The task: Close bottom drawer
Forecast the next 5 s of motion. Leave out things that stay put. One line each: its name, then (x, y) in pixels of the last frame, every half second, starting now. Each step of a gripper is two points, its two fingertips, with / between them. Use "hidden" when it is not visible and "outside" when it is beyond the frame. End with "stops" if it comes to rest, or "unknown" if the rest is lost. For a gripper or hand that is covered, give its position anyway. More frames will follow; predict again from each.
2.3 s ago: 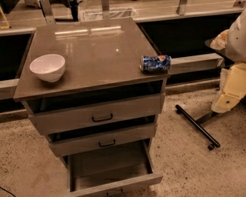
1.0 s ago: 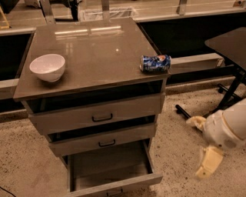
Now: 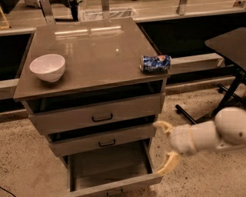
robot gripper with yellow fingers: (153, 124)/(157, 174) (145, 131)/(146, 179) (137, 139)/(134, 184) (132, 147)/(126, 189) (138, 149)/(127, 187) (136, 153)/(129, 191) (135, 163)/(133, 190) (137, 175)/(138, 186) (140, 179)/(140, 183) (140, 181)/(140, 183) (139, 183)/(139, 184)

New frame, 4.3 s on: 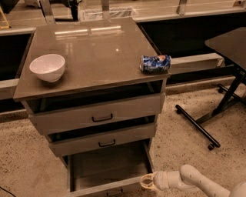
grey wooden drawer with black handle: (111, 172) (111, 172) (111, 172) (111, 171) (111, 171) (111, 171) (111, 171) (110, 169) (109, 165) stops
robot gripper with yellow fingers: (140, 181)/(140, 182) (139, 182)/(139, 184) (138, 184)/(138, 185) (137, 186)/(137, 187) (135, 186)/(135, 188) (134, 186)/(134, 188) (133, 187)/(133, 188) (134, 179)/(135, 195) (134, 171)/(136, 195) (133, 176)/(135, 195) (133, 182)/(134, 193)

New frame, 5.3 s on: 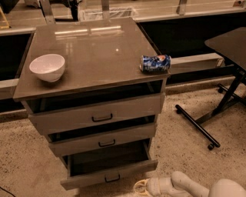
grey wooden drawer with black handle: (109, 165) (109, 165) (109, 165) (109, 164) (108, 161) (108, 158) (108, 158) stops
robot gripper with yellow fingers: (134, 187)/(134, 189) (133, 181)/(133, 183) (131, 175)/(131, 176) (130, 173)/(130, 176) (130, 166)/(129, 184) (129, 160)/(128, 189) (126, 164)/(125, 184) (126, 168)/(125, 175) (126, 169)/(126, 170) (130, 156)/(130, 185) (130, 156)/(130, 185)

